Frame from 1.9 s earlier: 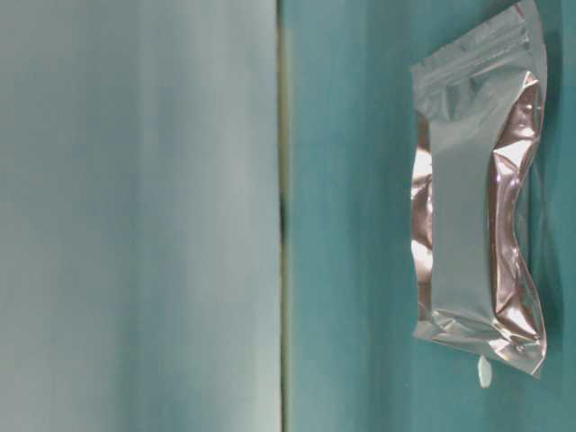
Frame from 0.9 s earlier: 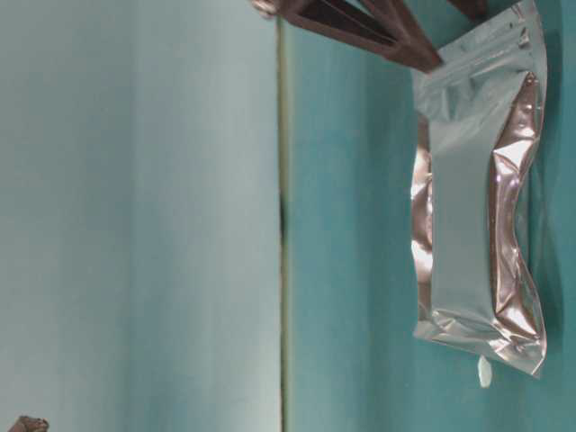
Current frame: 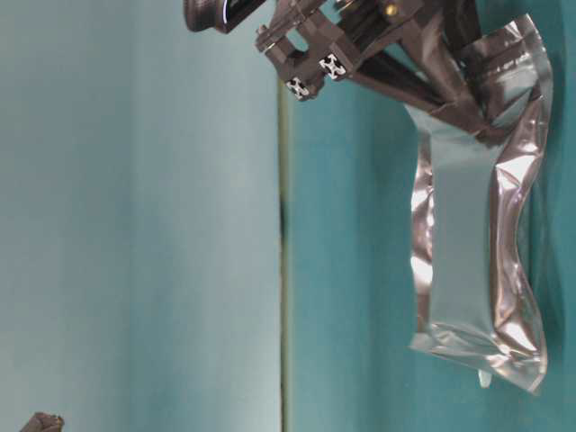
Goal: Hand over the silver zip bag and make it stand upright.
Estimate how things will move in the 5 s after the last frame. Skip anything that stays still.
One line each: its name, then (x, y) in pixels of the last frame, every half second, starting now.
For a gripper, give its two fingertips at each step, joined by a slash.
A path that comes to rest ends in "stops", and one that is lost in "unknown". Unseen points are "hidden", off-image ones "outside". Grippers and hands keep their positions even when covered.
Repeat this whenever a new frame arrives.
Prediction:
silver zip bag: (478, 212) (454, 221) (417, 212) (363, 186) (319, 183) (290, 178) (298, 187) (312, 201) (316, 204) stops
left gripper: (484, 132)/(493, 122) (441, 137)/(450, 128) (372, 139)/(380, 131) (286, 143)/(291, 138) (243, 157)/(246, 156) (215, 167)/(216, 169) (228, 178)/(228, 180) (243, 193)/(242, 195) (250, 196)/(250, 198) stops

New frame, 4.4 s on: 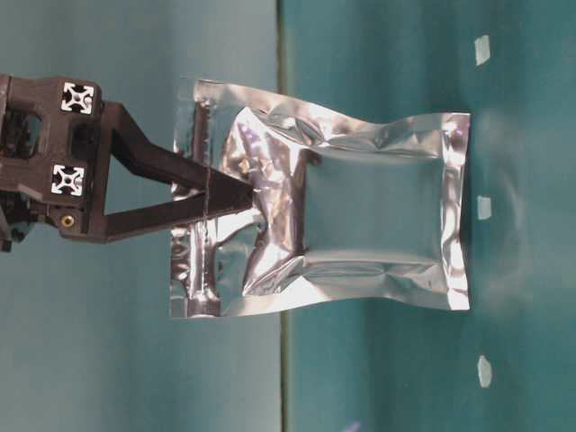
left gripper: (251, 195)/(251, 197) (251, 200)/(251, 202) (251, 202)/(251, 203) (251, 204)/(251, 205) (253, 206)/(253, 208) (255, 207)/(255, 209) (255, 207)/(255, 209) (256, 206)/(256, 208) (256, 203)/(254, 205) (253, 197)/(247, 197) (210, 128)/(214, 144)
right gripper: outside outside outside (384, 234)/(341, 231) (405, 188)/(360, 194) (411, 192)/(371, 195) (402, 196)/(387, 198) (401, 196)/(390, 198) (403, 196)/(392, 198) (406, 195)/(395, 197) (407, 196)/(397, 198)

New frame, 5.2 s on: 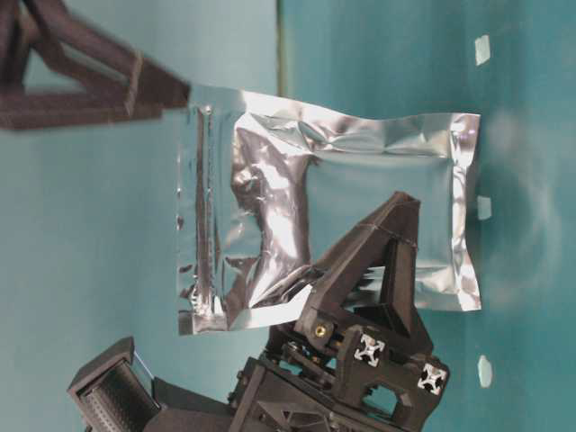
left gripper: (188, 94)/(198, 117) (106, 53)/(99, 72) outside outside outside outside outside outside outside outside outside
right gripper: (408, 196)/(397, 198) (413, 197)/(402, 199) (415, 197)/(404, 199) (415, 197)/(404, 199) (415, 197)/(404, 199) (416, 197)/(405, 199) (417, 197)/(406, 199) (418, 197)/(408, 199) stops

